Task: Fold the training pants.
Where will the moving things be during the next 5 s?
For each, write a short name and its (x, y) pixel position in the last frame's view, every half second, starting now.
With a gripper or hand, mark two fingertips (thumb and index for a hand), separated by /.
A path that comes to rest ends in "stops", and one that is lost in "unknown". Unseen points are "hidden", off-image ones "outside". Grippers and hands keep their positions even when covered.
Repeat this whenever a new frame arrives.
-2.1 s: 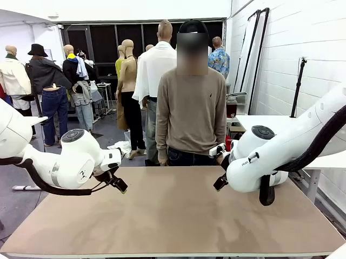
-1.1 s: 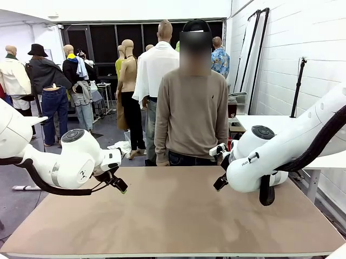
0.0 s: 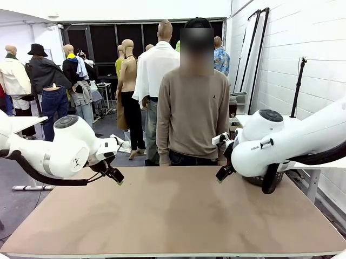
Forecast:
gray training pants: (263, 159) (263, 159) (263, 159) (263, 159) (263, 159) (263, 159) (263, 159) (263, 159) (263, 159) (264, 155) (265, 110)
hand on the left: (170, 168)/(167, 173) (170, 167)/(167, 173) (170, 167)/(167, 172) (170, 166)/(167, 172) (174, 165)/(170, 171) (179, 164)/(176, 168) (202, 135)/(200, 139) (253, 137)/(251, 143) (264, 147)/(260, 152) (268, 138)/(263, 143) (261, 68)/(259, 74)
hand on the right: (219, 166)/(222, 171) (218, 165)/(221, 171) (219, 165)/(222, 170) (219, 164)/(222, 169) (220, 164)/(222, 169) (220, 164)/(222, 169) (220, 164)/(223, 169) (220, 163)/(222, 168) (220, 163)/(222, 168) (222, 161)/(224, 167) (239, 142)/(242, 145)
robot's left gripper: (121, 183)/(106, 174) (119, 172)/(103, 163) (117, 163)/(101, 152) (115, 156)/(100, 145) (122, 150)/(111, 141) (124, 148)/(113, 139) stops
robot's right gripper: (233, 172)/(219, 181) (236, 162)/(222, 171) (237, 154)/(224, 163) (235, 145)/(223, 153) (232, 142)/(221, 150) stops

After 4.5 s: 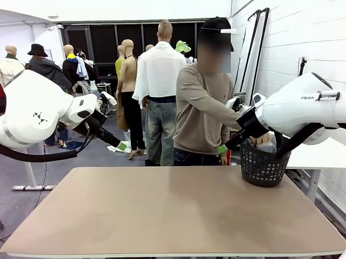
gray training pants: (264, 155) (265, 110) (257, 65) (205, 68) (172, 128) (185, 138) (189, 141) (188, 139) (187, 156) (186, 140) (185, 120)
hand on the left: (268, 138)/(263, 143) (261, 68)/(259, 74) (238, 18)/(241, 26) (185, 26)/(184, 33) (159, 109)/(155, 115) (179, 99)/(179, 107) (185, 97)/(187, 104) (183, 99)/(184, 104) (173, 125)/(171, 130) (163, 101)/(161, 107) (162, 72)/(159, 79)
hand on the right: (222, 161)/(224, 167) (239, 142)/(242, 145) (241, 111)/(245, 114) (217, 93)/(215, 99) (209, 84)/(206, 90) (195, 92)/(194, 99) (195, 107)/(195, 115) (205, 126)/(203, 134) (204, 136)/(205, 141) (209, 103)/(209, 109) (214, 72)/(212, 80)

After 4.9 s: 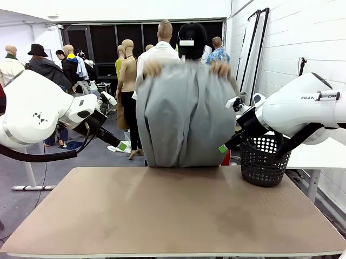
gray training pants: (185, 117) (185, 134) (182, 114) (181, 127) (181, 134) (182, 132) (186, 128) (188, 124) (183, 123) (174, 120) (169, 118)
hand on the left: (162, 67)/(159, 74) (162, 92)/(159, 99) (149, 59)/(146, 67) (165, 73)/(162, 78) (178, 81)/(176, 85) (181, 78)/(178, 83) (176, 73)/(172, 76) (173, 69)/(169, 72) (181, 71)/(178, 79) (180, 65)/(178, 72) (181, 61)/(179, 69)
hand on the right: (214, 66)/(211, 73) (216, 97)/(214, 105) (208, 59)/(208, 71) (195, 72)/(195, 81) (187, 81)/(187, 88) (189, 80)/(189, 88) (196, 75)/(193, 80) (199, 71)/(194, 75) (191, 78)/(184, 83) (189, 113)/(183, 117) (188, 145)/(183, 149)

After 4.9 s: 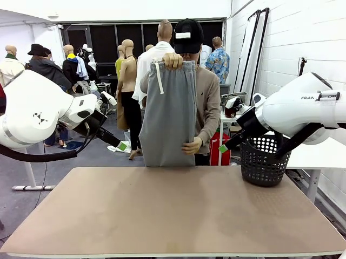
gray training pants: (169, 118) (169, 119) (167, 121) (168, 122) (174, 128) (178, 136) (177, 133) stops
hand on the left: (182, 61)/(180, 69) (181, 63)/(179, 71) (179, 70)/(176, 77) (181, 73)/(177, 80) (189, 81)/(185, 88) (192, 92)/(188, 99) (191, 90)/(188, 97) (191, 94)/(188, 102) (191, 99)/(188, 106) stops
hand on the right: (188, 142)/(182, 145) (190, 158)/(184, 163) (210, 158)/(209, 163) (226, 158)/(228, 163) (232, 157)/(235, 163) (233, 158)/(235, 163) (232, 159)/(234, 164) (229, 160)/(231, 165) (225, 161)/(228, 166) stops
robot's left gripper: (125, 148)/(114, 139) (125, 148)/(114, 140) (125, 148)/(114, 140) (125, 148)/(114, 139) (125, 148)/(114, 140) (125, 148)/(114, 140) (125, 148)/(114, 140) (125, 148)/(114, 140) (123, 151)/(114, 141) (119, 145)/(115, 130) (123, 141)/(121, 125)
robot's right gripper: (231, 142)/(221, 150) (231, 142)/(221, 150) (231, 142)/(221, 150) (231, 142)/(221, 150) (231, 142)/(221, 150) (231, 142)/(221, 150) (231, 142)/(221, 150) (231, 142)/(221, 150) (233, 140)/(223, 150) (232, 129)/(228, 143) (225, 126)/(222, 140)

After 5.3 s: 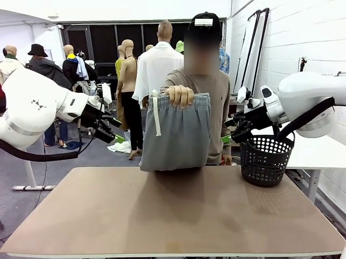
robot's left gripper: (123, 141)/(121, 125) (124, 139)/(122, 123) (129, 140)/(128, 123) (134, 143)/(132, 128) (133, 145)/(132, 130) (135, 142)/(135, 127) (139, 143)/(140, 127) (143, 139)/(144, 123) (147, 133)/(147, 116) (152, 128)/(152, 112) (156, 127)/(155, 112)
robot's right gripper: (225, 126)/(222, 139) (225, 124)/(221, 138) (218, 121)/(216, 134) (215, 125)/(216, 139) (217, 127)/(218, 141) (214, 126)/(215, 140) (214, 121)/(215, 135) (209, 121)/(211, 135) (206, 116)/(208, 130) (205, 114)/(207, 129) (206, 112)/(206, 126)

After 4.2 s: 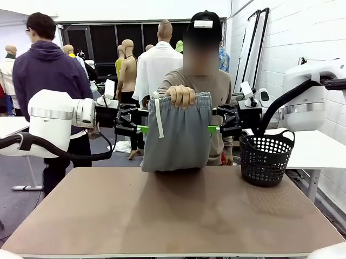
hand on the left: (195, 97)/(192, 104) (195, 97)/(192, 104) (196, 97)/(193, 105) (196, 98)/(194, 105) (196, 98)/(193, 105) (196, 98)/(193, 105) (195, 98)/(193, 105) (194, 97)/(191, 105) (190, 98)/(188, 105) (182, 101)/(179, 107) (174, 103)/(171, 109)
robot's left gripper: (149, 130)/(149, 114) (153, 128)/(153, 112) (157, 126)/(157, 111) (160, 127)/(159, 112) (164, 127)/(163, 113) (167, 125)/(166, 114) (169, 122)/(169, 118) (168, 119)/(167, 118) stops
robot's right gripper: (206, 114)/(207, 128) (206, 114)/(207, 128) (204, 111)/(205, 125) (202, 114)/(203, 127) (200, 114)/(201, 127) (198, 116)/(198, 125) (196, 119)/(196, 122) stops

